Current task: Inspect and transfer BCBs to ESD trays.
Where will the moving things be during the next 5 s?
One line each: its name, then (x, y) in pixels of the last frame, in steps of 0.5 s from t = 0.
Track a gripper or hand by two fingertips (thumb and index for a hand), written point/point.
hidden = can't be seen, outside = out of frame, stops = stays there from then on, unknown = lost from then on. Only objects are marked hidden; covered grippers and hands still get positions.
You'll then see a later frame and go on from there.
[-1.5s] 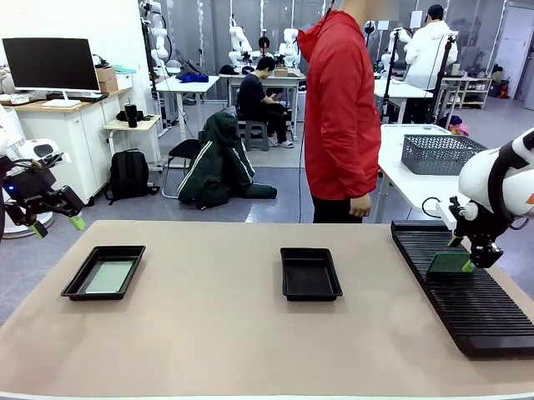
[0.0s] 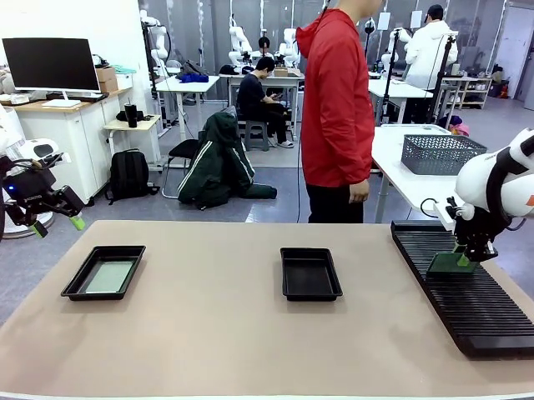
green circuit board: (453, 263) (453, 262) (452, 262) (452, 262) (453, 259) (467, 240) (478, 206) (492, 172) (498, 158) (499, 156) (495, 159)
human hand: (367, 197)/(363, 201) (357, 195)/(354, 199) (360, 195)/(357, 199) (355, 197)/(350, 201) (363, 197)/(359, 201) (363, 202)/(359, 206) (366, 207)/(361, 211) (366, 210)/(362, 214) (368, 205)/(364, 209) stops
robot's right gripper: (456, 256)/(461, 264) (458, 258)/(460, 262) (458, 261)/(459, 261) (459, 261)/(459, 261) (459, 259)/(459, 260) (471, 240)/(472, 240) (482, 206)/(483, 207) (499, 169)/(499, 170) (506, 155)/(506, 155) stops

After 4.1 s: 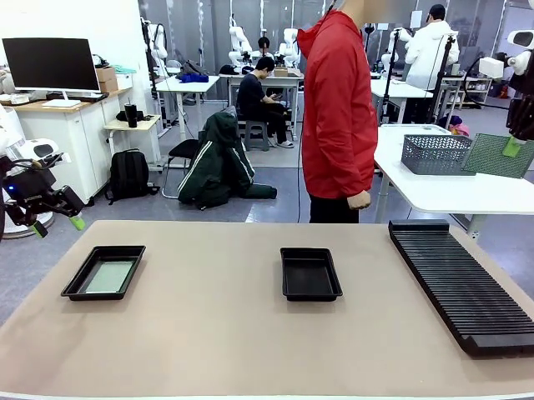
green circuit board: (499, 156) (499, 156) (492, 161) (468, 175) (426, 188) (385, 210) (363, 224) (340, 238) (318, 252) (310, 259) (306, 267)
robot's right gripper: (505, 156)/(506, 156) (505, 156)/(505, 157) (501, 159)/(501, 160) (470, 175)/(470, 175) (428, 190)/(427, 190) (388, 210)/(388, 210) (354, 226)/(354, 225) (331, 241)/(330, 240) (320, 253)/(319, 253) (312, 260)/(312, 260) (308, 268)/(307, 268)

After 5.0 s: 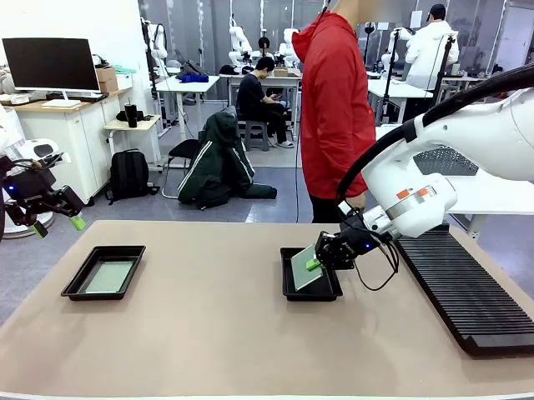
green circuit board: (306, 267) (305, 269) (305, 270) (306, 272) (306, 274) (307, 277) stops
human hand: (364, 207)/(360, 211) (365, 207)/(361, 211) (368, 208)/(364, 212) (368, 208)/(364, 212) (368, 208)/(364, 212) (368, 208)/(364, 212) (368, 208)/(364, 212) (368, 208)/(364, 212) (367, 204)/(362, 208) (364, 199)/(360, 204) (361, 196)/(357, 200)
robot's right gripper: (308, 268)/(307, 268) (306, 271)/(305, 270) (305, 271)/(305, 271) (308, 273)/(305, 271) (311, 274)/(303, 268) (317, 274)/(301, 265) (337, 267)/(306, 258) (354, 257)/(318, 252) (359, 252)/(323, 248) stops

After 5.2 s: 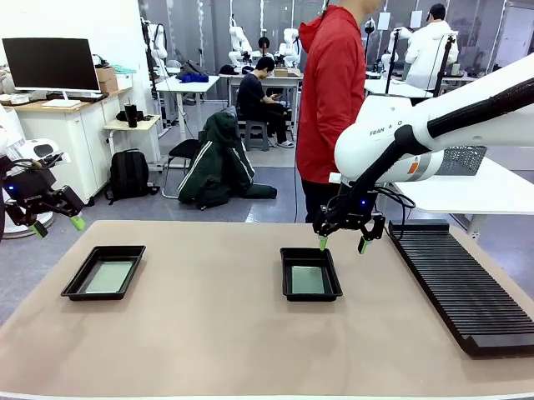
human hand: (360, 194)/(356, 198) (360, 194)/(355, 198) (360, 194)/(356, 198) (362, 194)/(358, 198) (365, 194)/(361, 199) (366, 197)/(362, 201) (368, 200)/(364, 204) (369, 202)/(365, 207) (371, 207)/(364, 213) (371, 212)/(362, 220) (372, 209)/(365, 216)
robot's left gripper: (80, 229)/(47, 235) (85, 227)/(53, 234) (128, 227)/(93, 233) (182, 233)/(143, 238) (234, 236)/(194, 240) (278, 243)/(240, 245) (301, 254)/(264, 254) (307, 267)/(272, 266) (304, 273)/(273, 273) (301, 274)/(277, 274) (294, 275)/(278, 275)
robot's right gripper: (359, 252)/(323, 248) (359, 252)/(323, 247) (375, 246)/(344, 230) (397, 250)/(370, 229) (414, 250)/(390, 228) (419, 251)/(396, 230) stops

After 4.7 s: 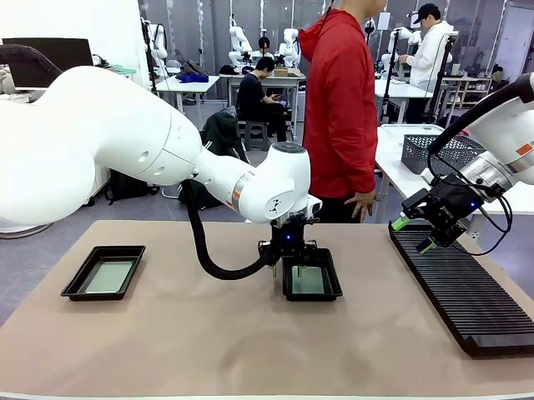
green circuit board: (307, 280) (307, 280) (308, 280) (308, 280) (308, 279) (309, 275) (310, 272) (306, 267) (284, 259) (244, 254) (206, 255)
black plastic tray: (310, 274) (310, 274) (310, 274) (311, 274) (310, 273) (310, 271) (309, 268) (303, 262) (280, 254) (240, 249) (203, 250)
human hand: (370, 214)/(362, 222) (373, 206)/(366, 212) (375, 201)/(370, 205) (374, 206)/(367, 212) (371, 211)/(362, 218) (370, 209)/(363, 214) (369, 207)/(364, 211) stops
robot's left gripper: (298, 275)/(277, 275) (292, 276)/(280, 275) (290, 275)/(283, 275) (286, 274)/(286, 274) (286, 274)/(285, 274) (288, 270)/(287, 270) (286, 263)/(285, 263) (283, 259)/(282, 259) (260, 252)/(259, 252) (211, 247)/(210, 248) (173, 248)/(172, 248)

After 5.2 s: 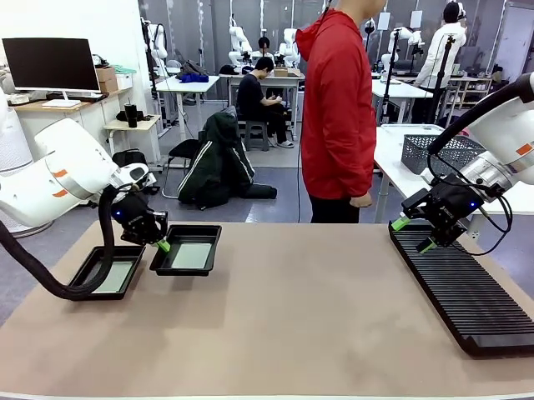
green circuit board: (191, 256) (187, 263) (182, 271) (180, 275) stops
black plastic tray: (188, 251) (184, 258) (179, 265) (177, 269) stops
robot's left gripper: (167, 250)/(166, 250) (160, 257)/(159, 258) (157, 264)/(157, 265) (156, 269)/(155, 269) (154, 273)/(153, 273) (158, 270)/(155, 271) (165, 267)/(146, 270) (171, 257)/(140, 261) (164, 241)/(129, 243) (160, 222)/(124, 221) (159, 213)/(122, 211)

